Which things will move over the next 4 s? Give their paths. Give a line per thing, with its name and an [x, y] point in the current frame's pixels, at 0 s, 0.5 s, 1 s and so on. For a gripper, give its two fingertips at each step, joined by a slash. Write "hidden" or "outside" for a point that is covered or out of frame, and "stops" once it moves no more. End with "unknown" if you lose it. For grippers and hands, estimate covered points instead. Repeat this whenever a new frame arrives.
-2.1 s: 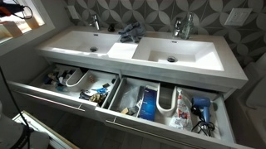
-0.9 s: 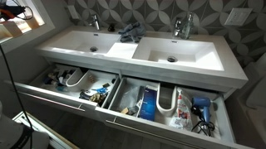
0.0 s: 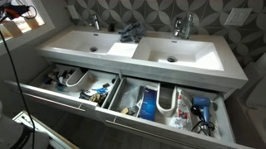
sliding window pane: [2, 20] [4, 17] [6, 16] stops
gripper: [0, 17]/[0, 17] [7, 12]/[7, 12] outside outside outside outside outside outside outside

